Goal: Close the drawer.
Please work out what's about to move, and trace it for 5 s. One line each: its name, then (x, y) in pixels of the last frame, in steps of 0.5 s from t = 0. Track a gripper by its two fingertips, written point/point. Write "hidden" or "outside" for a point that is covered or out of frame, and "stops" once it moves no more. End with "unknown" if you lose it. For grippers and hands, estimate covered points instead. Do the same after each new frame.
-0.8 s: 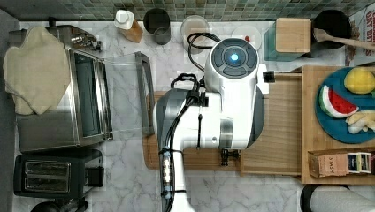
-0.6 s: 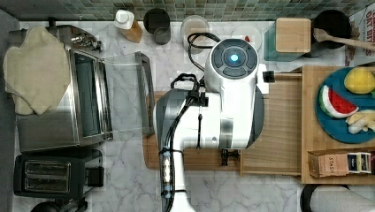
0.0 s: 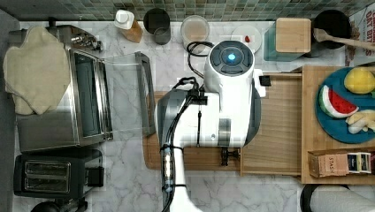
wooden drawer with black handle: (271, 123) (271, 123) (271, 123) (271, 123) (271, 123) (273, 123) (276, 123) (290, 123) (314, 124) (326, 124) (326, 124)
gripper: (222, 109)/(217, 105) (216, 114)/(211, 111) (211, 121)/(206, 119) (208, 124)/(204, 123) (208, 118)/(204, 118) (218, 124)/(212, 124) (225, 125)/(221, 125) (235, 124)/(231, 125) (273, 126)/(268, 126) (284, 127)/(280, 127) (284, 127)/(280, 127)

